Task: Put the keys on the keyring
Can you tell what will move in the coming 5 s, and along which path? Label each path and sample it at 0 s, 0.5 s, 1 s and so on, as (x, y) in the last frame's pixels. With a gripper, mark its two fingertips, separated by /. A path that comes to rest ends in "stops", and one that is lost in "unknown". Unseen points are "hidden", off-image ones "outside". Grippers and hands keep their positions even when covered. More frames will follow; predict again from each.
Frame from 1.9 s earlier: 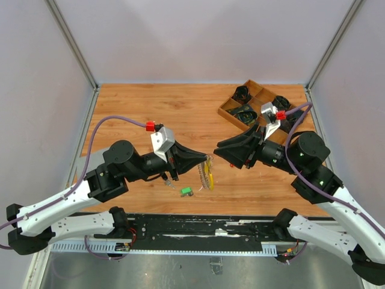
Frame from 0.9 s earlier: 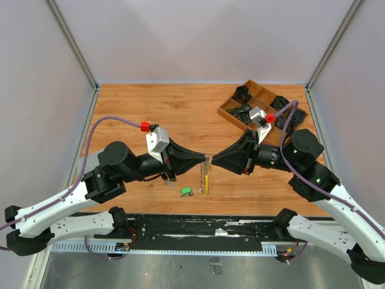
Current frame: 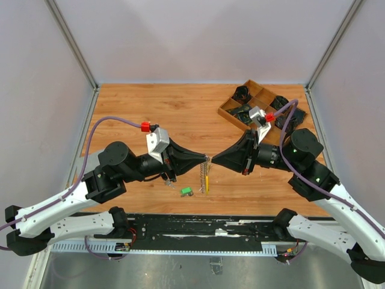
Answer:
large keyring with yellow grip: (205, 175) (205, 175) (205, 175) (206, 175) (206, 176) (206, 176) (206, 177) (212, 177) (215, 179) (217, 182) (219, 185)
robot's left gripper: (206, 157)/(206, 157) (206, 158)/(206, 158) (207, 157)/(207, 157) (207, 157)/(207, 157) (208, 157)/(208, 157) (208, 157)/(208, 157) (208, 157)/(208, 157) (207, 153)/(209, 161) (206, 150)/(210, 165) (212, 156)/(215, 166) (218, 160)/(220, 166)
robot's right gripper: (212, 158)/(212, 158) (213, 160)/(214, 160) (212, 162)/(213, 159) (222, 161)/(223, 153) (216, 159)/(216, 152) (211, 161)/(211, 156) (209, 159)/(209, 159) (214, 160)/(214, 160) (227, 162)/(227, 162) (230, 167)/(230, 167) (224, 172)/(224, 172)

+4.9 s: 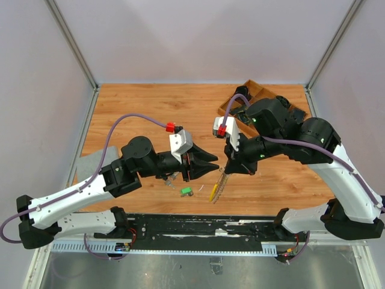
large keyring with yellow grip: (219, 185) (219, 185) (219, 184) (217, 184) (216, 183) (217, 182) (215, 182) (211, 182) stops
robot's left gripper: (218, 159)/(219, 166) (219, 163)/(220, 168) (219, 163)/(219, 167) (217, 161)/(218, 168) (219, 165)/(219, 168) (220, 167)/(220, 168) (217, 165)/(217, 165) (212, 163)/(212, 163) stops
robot's right gripper: (225, 171)/(225, 171) (222, 173)/(222, 172) (221, 173)/(221, 172) (222, 172)/(222, 172) (222, 170)/(222, 169) (221, 170)/(221, 169) (223, 167)/(225, 160) (220, 165)/(222, 156) (217, 163)/(218, 156) (215, 168)/(215, 162) (213, 166)/(213, 166)

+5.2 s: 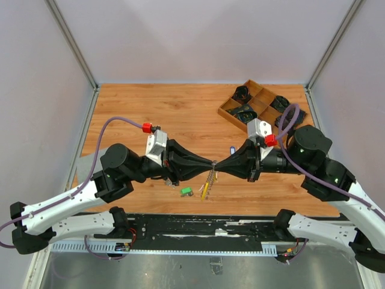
large keyring with yellow grip: (209, 181) (217, 185) (223, 187) (221, 185) (219, 185) (214, 179) (210, 171) (208, 170) (205, 173) (202, 175) (197, 179)
robot's left gripper: (213, 163)/(213, 166) (212, 159)/(213, 165) (217, 161)/(218, 168) (219, 164)/(220, 171) (220, 169)/(220, 170) (216, 165)/(216, 165) (211, 158)/(211, 158) (205, 157)/(205, 157) (208, 169)/(208, 169) (201, 165)/(201, 165) (196, 167)/(196, 167)
robot's right gripper: (214, 167)/(214, 166) (221, 170)/(221, 170) (225, 172)/(225, 172) (223, 172)/(223, 172) (221, 171)/(221, 171) (224, 168)/(226, 161) (225, 161)/(230, 153) (234, 159)/(249, 141) (243, 157)/(262, 139) (241, 159)/(260, 141) (238, 161)/(256, 142)

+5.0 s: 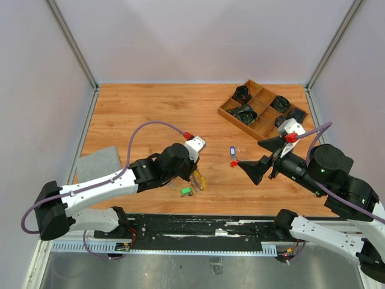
large keyring with yellow grip: (197, 179) (207, 188) (211, 189) (214, 190) (214, 190) (214, 190) (214, 190) (215, 190) (217, 181) (213, 175) (213, 155)
robot's left gripper: (196, 167)/(196, 167) (215, 171)/(215, 171) (223, 171)/(227, 176) (205, 160)/(211, 165) (183, 160)/(190, 163) (183, 162)/(190, 165) (183, 163)/(190, 166) (183, 163)/(190, 166) (183, 163)/(190, 166) (185, 159)/(191, 164) (195, 149)/(198, 155)
robot's right gripper: (238, 161)/(256, 142) (238, 163)/(256, 145) (242, 159)/(263, 146) (236, 164)/(257, 152) (230, 174)/(240, 171) (224, 177)/(230, 176) (225, 178)/(229, 177) (228, 177)/(228, 177) (215, 170)/(215, 170) (215, 164)/(215, 164) (218, 148)/(218, 148)

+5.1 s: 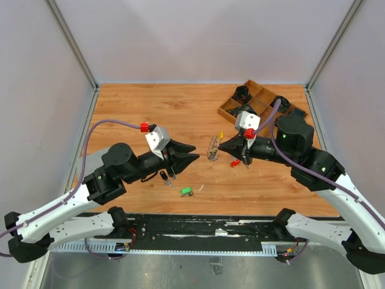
large keyring with yellow grip: (214, 148) (217, 158) (223, 164) (220, 156) (217, 148) (218, 149) (217, 149) (217, 150) stops
robot's left gripper: (196, 148)/(199, 154) (200, 142)/(204, 149) (206, 143)/(211, 157) (209, 141)/(215, 157) (216, 145)/(223, 160) (218, 149)/(221, 154) (217, 150)/(219, 153) (215, 153)/(216, 155) stops
robot's right gripper: (218, 147)/(218, 146) (220, 147)/(220, 147) (223, 145)/(223, 145) (223, 140)/(223, 139) (221, 136)/(221, 136) (221, 135)/(221, 135) (223, 135)/(226, 129) (235, 147)/(240, 136) (226, 155)/(228, 147) (215, 150)/(216, 144) (215, 144)/(216, 140)

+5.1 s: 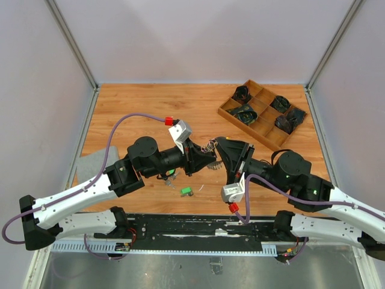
large keyring with yellow grip: (217, 152) (216, 152) (215, 152) (215, 152) (215, 152) (215, 152) (214, 152) (217, 153) (219, 153) (222, 154) (214, 160)
robot's left gripper: (215, 155)/(216, 157) (214, 155)/(215, 157) (214, 155)/(215, 158) (214, 155)/(215, 158) (214, 155)/(215, 158) (214, 155)/(215, 158) (213, 154)/(215, 158) (205, 149)/(211, 163) (201, 149)/(203, 157) (210, 155)/(210, 155) (213, 157)/(213, 157)
robot's right gripper: (215, 144)/(216, 140) (214, 145)/(214, 144) (213, 144)/(213, 142) (212, 143)/(212, 142) (212, 144)/(212, 142) (212, 142)/(212, 142) (213, 140)/(213, 140) (219, 138)/(219, 138) (227, 142)/(227, 142) (227, 143)/(227, 143) (220, 149)/(221, 148)

